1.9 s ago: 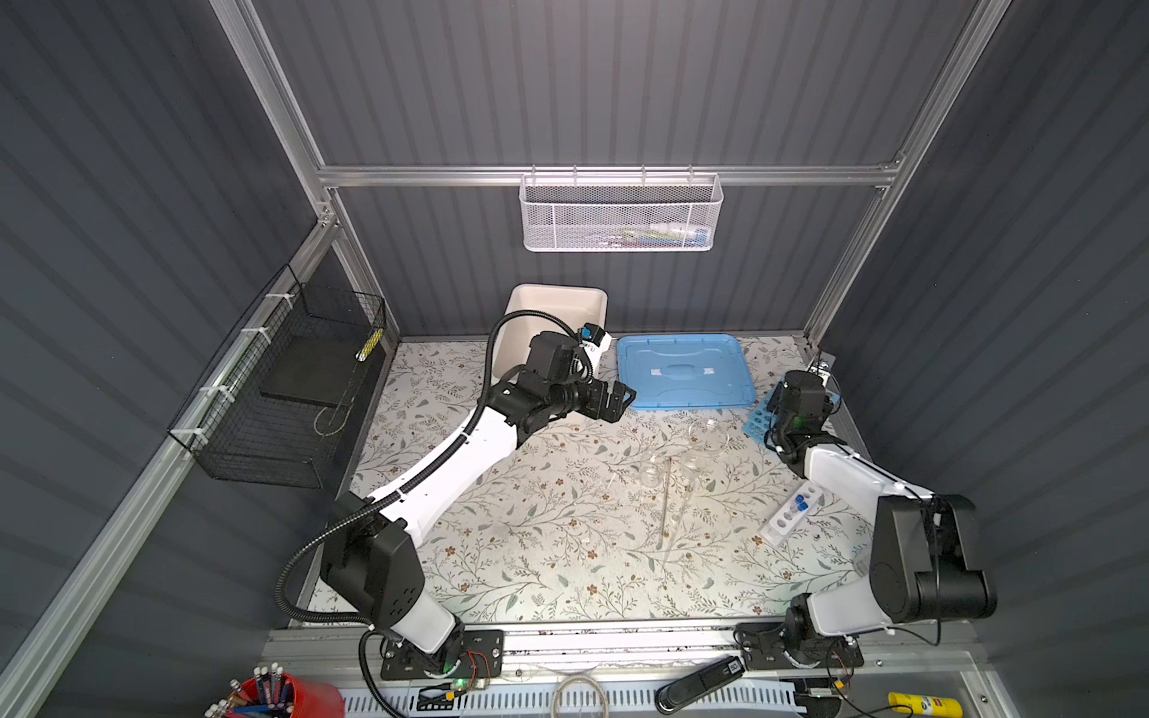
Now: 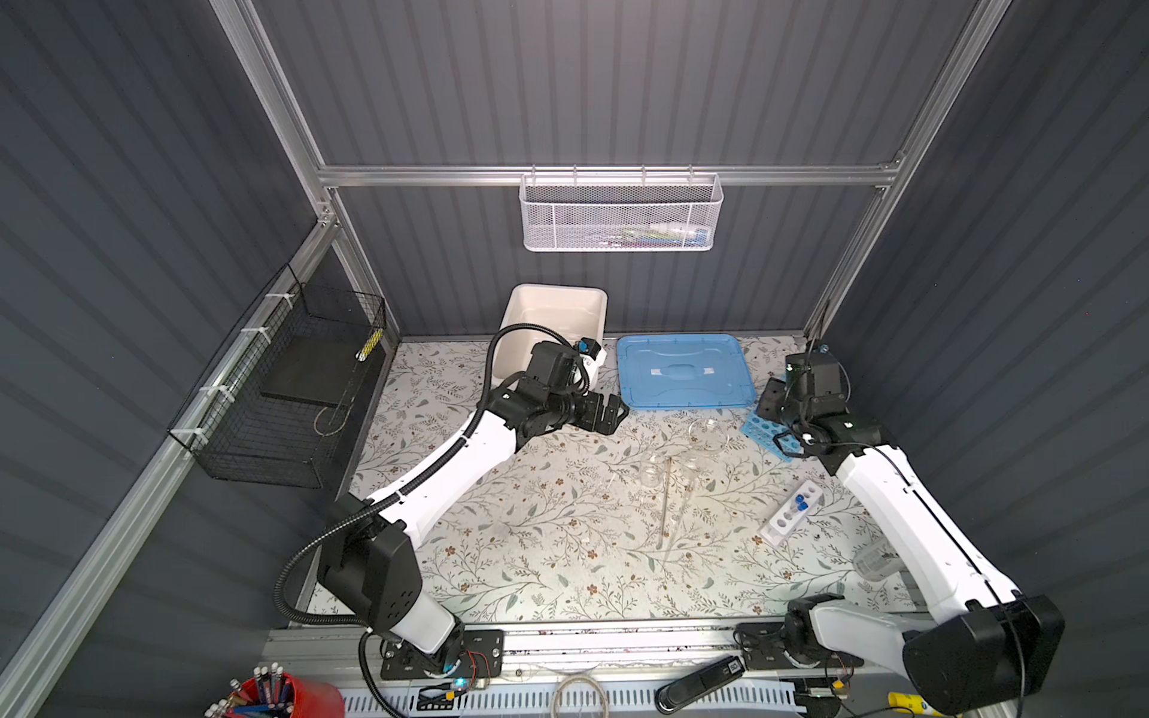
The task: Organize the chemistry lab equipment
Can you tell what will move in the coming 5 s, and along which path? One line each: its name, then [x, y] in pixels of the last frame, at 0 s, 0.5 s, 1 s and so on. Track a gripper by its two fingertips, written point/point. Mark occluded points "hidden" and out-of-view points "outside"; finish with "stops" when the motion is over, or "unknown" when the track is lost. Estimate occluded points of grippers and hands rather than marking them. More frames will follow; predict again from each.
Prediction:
white plastic bin: [551, 352] [551, 352] [551, 352] [551, 352] [551, 352] [551, 353] [550, 367] [540, 402] [540, 441] [544, 462] [543, 465]
robot's left gripper: [587, 398]/[627, 411] [570, 417]/[612, 427] [560, 345]/[605, 351] [490, 359]/[533, 358] [490, 354]/[531, 353] [499, 367]/[525, 367] [495, 381]/[520, 381] [483, 417]/[511, 414] [487, 475]/[515, 469] [486, 499]/[515, 491] [487, 514]/[515, 506]
robot's right gripper: [768, 390]/[793, 399] [732, 431]/[756, 439] [719, 440]/[744, 448] [695, 428]/[719, 434] [691, 428]/[715, 433] [698, 431]/[721, 437] [696, 434]/[719, 440] [685, 429]/[708, 433] [648, 423]/[672, 426] [647, 421]/[671, 424] [655, 441]/[679, 443]

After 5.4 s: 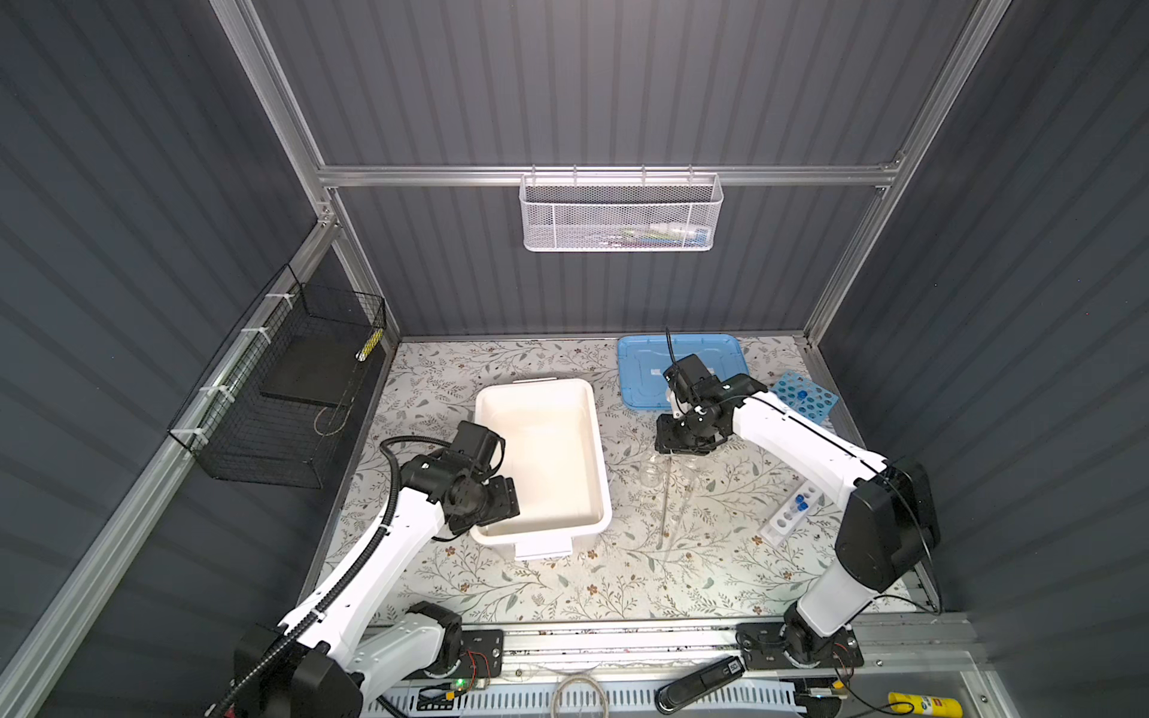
small clear glass beaker: [653, 468] [653, 468] [653, 468] [653, 468] [653, 468] [653, 468] [654, 466] [655, 462] [652, 440] [600, 416] [563, 408]
robot's left gripper: [479, 519]/[515, 507] [474, 498]/[518, 484] [472, 470]/[517, 458] [478, 456]/[523, 445] [476, 453]/[521, 444] [472, 447]/[517, 438] [456, 444]/[502, 432] [455, 441]/[500, 429] [455, 438]/[500, 426] [453, 433]/[498, 420] [439, 436]/[485, 420]
robot's right gripper: [656, 447]/[678, 448] [658, 453]/[675, 453] [657, 454]/[670, 454] [657, 454]/[669, 454] [657, 457]/[669, 457] [657, 461]/[667, 460] [657, 461]/[663, 460] [659, 461]/[662, 461] [659, 437]/[662, 437] [633, 397]/[636, 396] [566, 413]/[569, 413]

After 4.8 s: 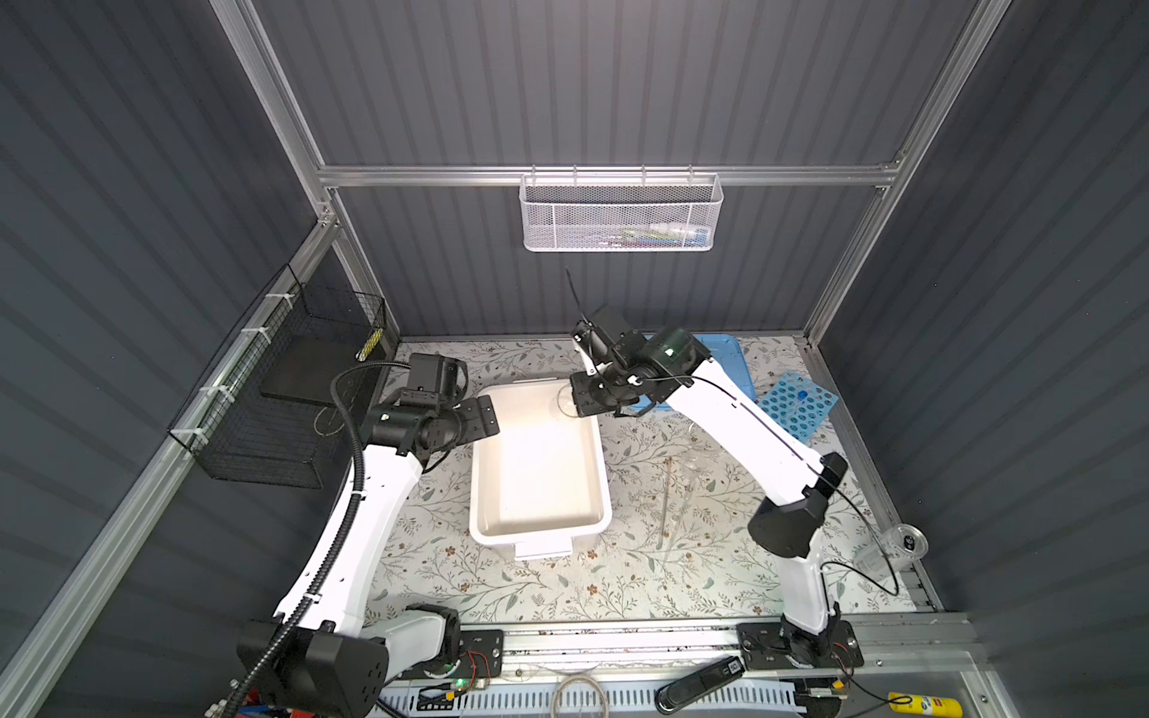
white plastic bin: [540, 467] [540, 467] [555, 467] [573, 468] [601, 476] [618, 479] stops
small clear glass beaker: [569, 402] [555, 416] [570, 421] [587, 424] [601, 429] [612, 433] [601, 438] [588, 449] [588, 461] [584, 469] [580, 477]
robot's left gripper: [445, 431]/[491, 417] [455, 445]/[495, 432] [484, 446]/[503, 439] [518, 454]/[535, 449] [545, 460]/[561, 457] [556, 466]/[577, 460] [519, 455]/[562, 443] [482, 445]/[527, 427] stops
robot's right gripper: [582, 400]/[585, 400] [567, 416]/[570, 415] [579, 419]/[582, 418] [597, 425]/[600, 424] [613, 429]/[616, 429] [622, 435]/[625, 435] [611, 440]/[614, 440] [602, 449]/[605, 448] [597, 451]/[599, 450] [590, 469]/[593, 468] [588, 476]/[591, 475]

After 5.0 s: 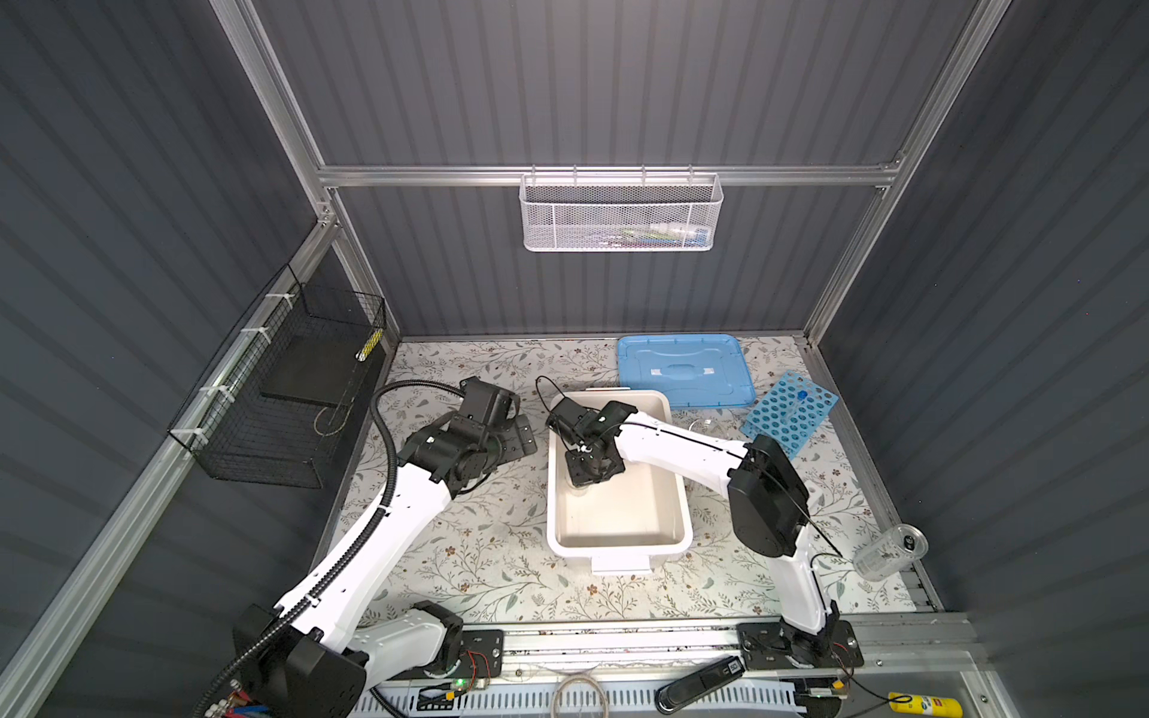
robot's left gripper: [481, 449]/[526, 434] [480, 454]/[525, 439] [480, 453]/[525, 439] [479, 455]/[524, 440] [479, 455]/[524, 440] [480, 441]/[528, 428] [514, 425]/[563, 417] [556, 427]/[605, 427] [570, 425]/[619, 426] stops
robot's right gripper: [588, 476]/[591, 475] [587, 472]/[589, 471] [584, 472]/[591, 470] [574, 465]/[591, 461] [578, 458]/[600, 452] [614, 424]/[641, 420] [711, 457]/[739, 462] [719, 499]/[743, 506] [717, 502]/[737, 509] [709, 449]/[726, 455] [703, 460]/[717, 465]

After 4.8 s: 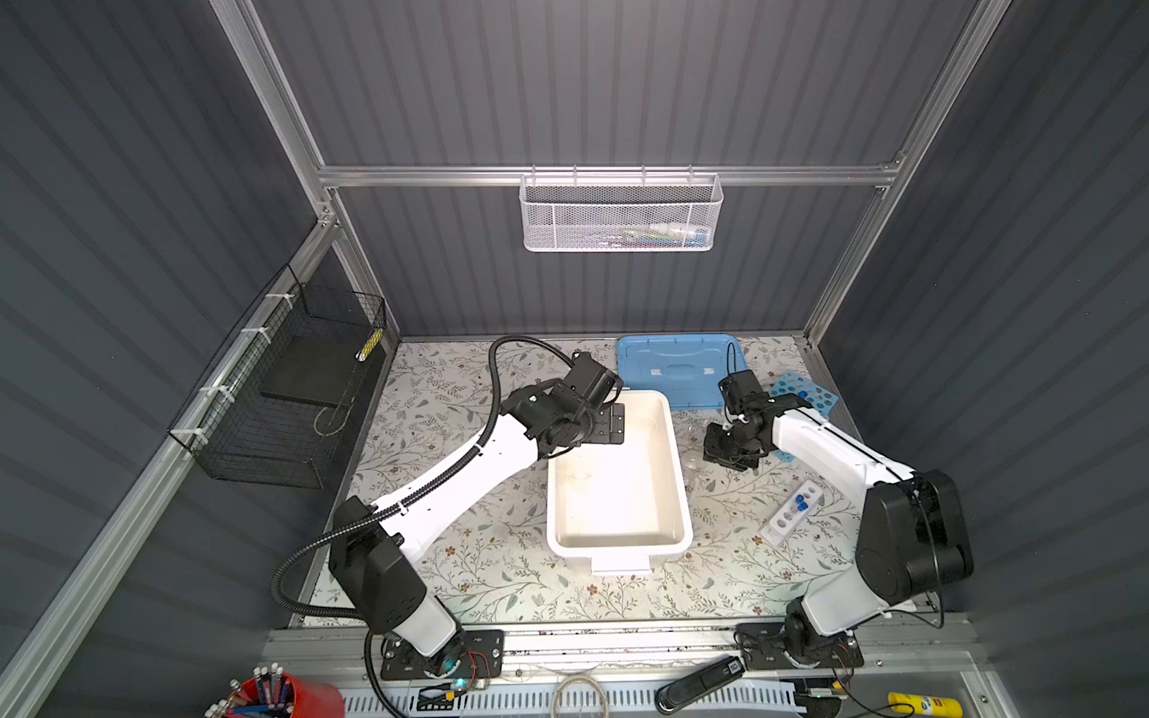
small clear glass flask: [695, 463] [695, 463] [695, 463] [695, 463] [695, 461] [697, 435] [679, 405] [651, 407] [640, 407] [631, 407] [628, 407]
robot's left gripper: [568, 422]/[618, 424] [569, 422]/[618, 424] [569, 422]/[618, 425] [569, 422]/[618, 425] [569, 422]/[618, 424] [568, 421]/[616, 423] [582, 419]/[622, 421] [599, 418]/[632, 415] [610, 414]/[637, 411] [614, 413]/[634, 410] [620, 414]/[632, 412]
robot's right gripper: [704, 457]/[720, 462] [699, 464]/[713, 468] [696, 462]/[707, 465] [699, 464]/[705, 465] [702, 466]/[704, 466] [714, 439]/[715, 439] [694, 405]/[696, 405] [667, 413]/[669, 413] [652, 412]/[654, 411] [644, 409]/[646, 409] [641, 412]/[645, 412]

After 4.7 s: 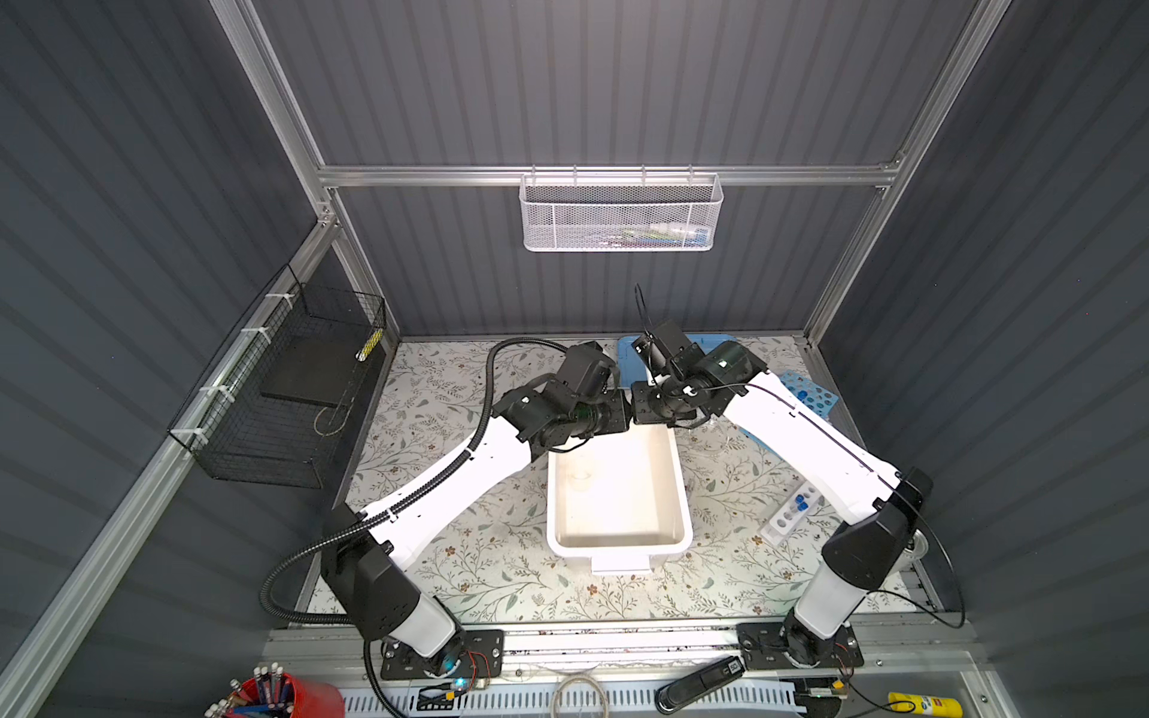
small clear glass flask: [628, 407] [627, 406] [627, 406] [626, 412] [625, 433] [626, 444] [633, 458] [640, 470] [644, 478] [647, 485] [648, 490]
robot's left gripper: [616, 414]/[632, 412] [621, 412]/[629, 411] [622, 410]/[623, 410] [616, 414]/[617, 414] [613, 438]/[613, 438] [617, 449]/[618, 448] [621, 461]/[622, 461] [629, 471]/[630, 471] [636, 478]/[637, 478] [637, 485]/[638, 485] [636, 488]/[638, 488]
robot's right gripper: [642, 411]/[644, 411] [640, 411]/[645, 411] [634, 409]/[644, 408] [627, 405]/[656, 405] [700, 402]/[737, 411] [704, 405]/[745, 418] [726, 407]/[767, 424] [728, 416]/[769, 433] [728, 419]/[768, 437] [724, 428]/[765, 445] [723, 437]/[764, 454]

